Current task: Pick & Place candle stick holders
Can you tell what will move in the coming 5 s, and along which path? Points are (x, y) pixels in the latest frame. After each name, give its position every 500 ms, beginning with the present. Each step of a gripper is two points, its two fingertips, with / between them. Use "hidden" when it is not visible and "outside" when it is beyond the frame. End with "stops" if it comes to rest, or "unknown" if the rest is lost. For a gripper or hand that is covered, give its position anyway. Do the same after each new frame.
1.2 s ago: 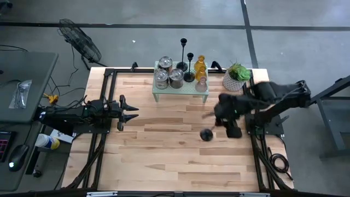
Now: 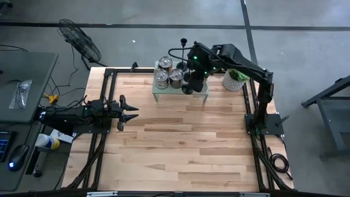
robot's right gripper: (192, 80)/(194, 75) (194, 77)/(196, 73) (194, 78)/(196, 73) (194, 77)/(196, 73) (194, 78)/(196, 73) (194, 78)/(195, 73) (194, 78)/(195, 73) (193, 77)/(194, 71) (192, 77)/(195, 70) (198, 79)/(201, 72) (206, 91)/(206, 90)

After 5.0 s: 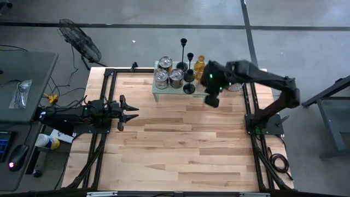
robot's right gripper: (206, 91)/(206, 90) (192, 98)/(192, 98) (188, 95)/(188, 95) (190, 92)/(190, 91) (189, 95)/(189, 95) (197, 111)/(197, 111) (212, 116)/(212, 116) (218, 119)/(218, 119) (219, 118)/(219, 118) stops

